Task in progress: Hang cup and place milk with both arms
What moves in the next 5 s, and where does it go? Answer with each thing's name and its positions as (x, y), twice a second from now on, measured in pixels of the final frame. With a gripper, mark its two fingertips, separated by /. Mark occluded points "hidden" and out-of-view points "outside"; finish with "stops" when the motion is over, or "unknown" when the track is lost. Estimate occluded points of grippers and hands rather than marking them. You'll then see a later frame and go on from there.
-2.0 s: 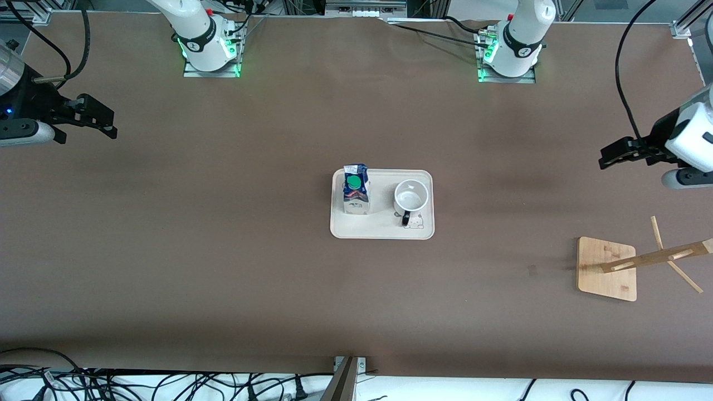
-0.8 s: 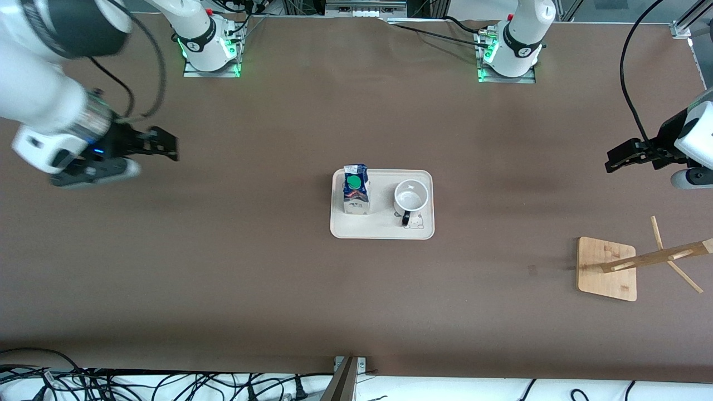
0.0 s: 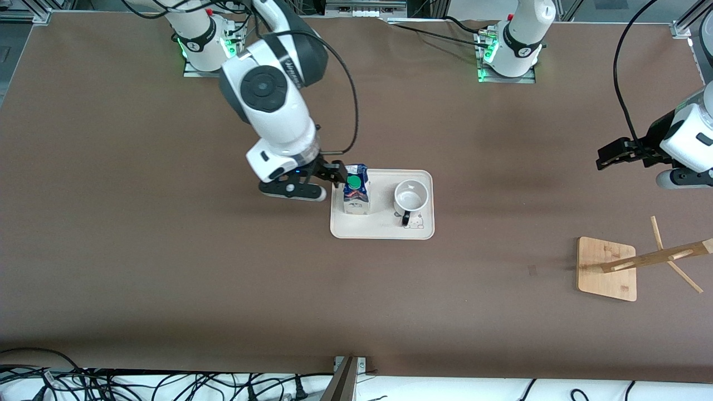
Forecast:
blue and white milk carton: (355, 189) (355, 189) (355, 189) (355, 189) (332, 191) (263, 196) (203, 198) (201, 198) (201, 195) (200, 187) (200, 188)
robot's left gripper: (601, 164)/(645, 161) (600, 163)/(644, 162) (598, 163)/(642, 162) (594, 162)/(638, 162) (592, 163)/(636, 162) (583, 154)/(625, 155) (505, 149)/(544, 155) (428, 172)/(462, 182) (401, 193)/(432, 203) (377, 193)/(406, 202) (379, 193)/(408, 201)
robot's right gripper: (300, 180)/(336, 185) (329, 184)/(363, 189) (339, 185)/(372, 191) (341, 187)/(370, 191) (340, 190)/(353, 192) (269, 191)/(277, 191) (190, 205)/(198, 204) (189, 204)/(199, 203) (183, 204)/(205, 202) (170, 206)/(201, 203) (128, 197)/(167, 192)

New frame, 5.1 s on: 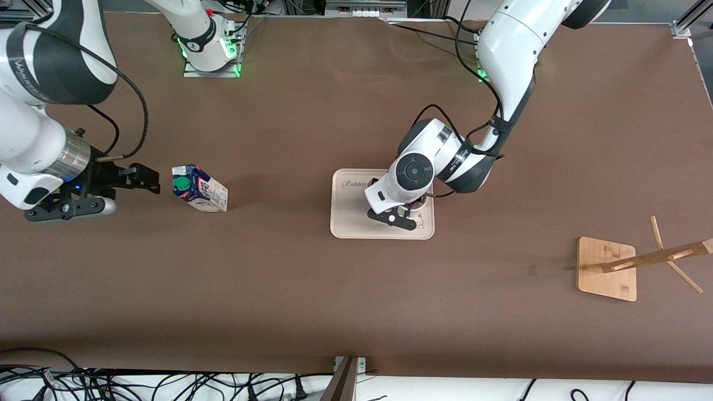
white smiley cup with black handle: (410, 198) (410, 198) (410, 198) (412, 197) (443, 199) (508, 217) (560, 233) (596, 240) (615, 239) (630, 236) (645, 233)
robot's left gripper: (381, 192)/(410, 200) (385, 191)/(410, 197) (396, 194)/(399, 194) (395, 196)/(397, 196) (414, 182)/(417, 182) (496, 207)/(499, 207) (552, 227)/(555, 227) (583, 237)/(586, 236) (620, 229)/(623, 229) (638, 227)/(640, 227) (637, 230)/(639, 229)
robot's right gripper: (116, 195)/(156, 190) (88, 185)/(132, 180) (85, 164)/(129, 160) (83, 153)/(126, 149) (81, 154)/(125, 150) (75, 155)/(120, 150) stops

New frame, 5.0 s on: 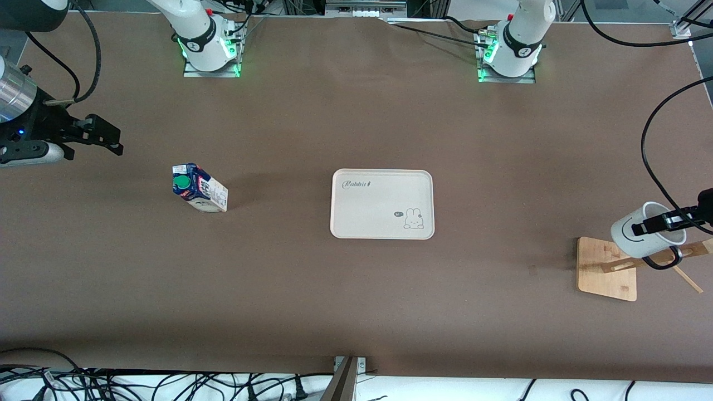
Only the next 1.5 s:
white smiley cup with black handle: (645, 233) (652, 235) (652, 248) (657, 265)
robot's left gripper: (637, 230)/(639, 229) (658, 227)/(660, 227) (653, 223)/(670, 225) (641, 190)/(681, 199)

